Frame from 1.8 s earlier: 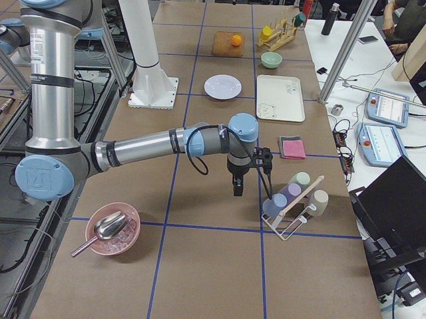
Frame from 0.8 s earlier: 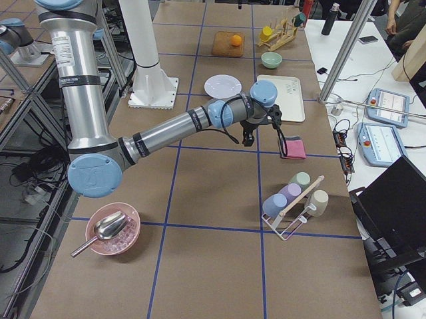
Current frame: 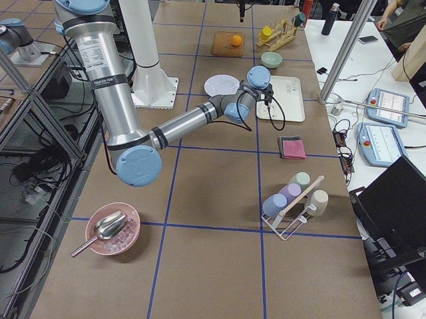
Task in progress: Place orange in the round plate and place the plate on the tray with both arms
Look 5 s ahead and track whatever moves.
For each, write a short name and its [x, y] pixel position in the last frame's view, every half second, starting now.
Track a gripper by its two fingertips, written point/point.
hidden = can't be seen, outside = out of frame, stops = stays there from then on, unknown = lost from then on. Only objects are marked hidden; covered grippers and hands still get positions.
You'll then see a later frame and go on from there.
orange: [236, 41] [236, 41] [236, 41] [236, 41] [236, 41] [238, 44] [240, 49] [233, 61] [226, 73] [225, 77] [225, 79]
left gripper: [244, 118]/[248, 118] [234, 108]/[236, 111] [231, 104]/[232, 109] [228, 102]/[229, 107] [226, 99]/[226, 105] [222, 97]/[222, 103] [219, 95]/[219, 101] [218, 95]/[218, 100] [217, 95]/[217, 99] stops
right gripper: [242, 22]/[242, 19] [242, 30]/[242, 26] [241, 35]/[241, 30] [239, 39]/[239, 33] [238, 43]/[238, 37] [240, 47]/[239, 41] [243, 51]/[240, 46] [236, 64]/[233, 58] [228, 76]/[225, 70] stops

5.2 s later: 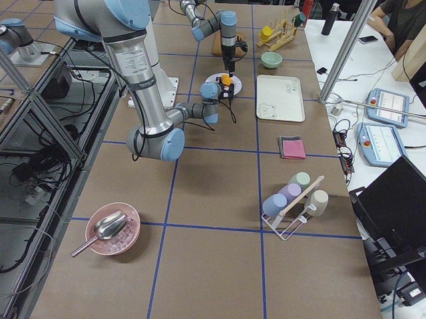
orange: [226, 80] [227, 77] [231, 72] [237, 69] [255, 74] [273, 80] [286, 85] [285, 89] stops
round white plate: [223, 85] [224, 80] [228, 74] [235, 70] [253, 77] [270, 83] [282, 89] [282, 92] stops
left gripper: [218, 93]/[218, 96] [219, 85]/[219, 87] [222, 78]/[222, 81] [227, 73]/[227, 76] [244, 77]/[244, 80] [261, 81]/[260, 83] [272, 84]/[271, 87] [270, 86]/[269, 90] [265, 110]/[265, 112] [259, 135]/[261, 136] [254, 159]/[258, 160]
right gripper: [231, 76]/[227, 69] [237, 62]/[233, 56] [240, 54]/[236, 49] [242, 47]/[239, 43] [244, 40]/[241, 36] [245, 33]/[244, 30] [246, 28]/[246, 26] [247, 27]/[246, 25] [244, 22]/[243, 21] [241, 17]/[240, 16] [238, 12]/[237, 11]

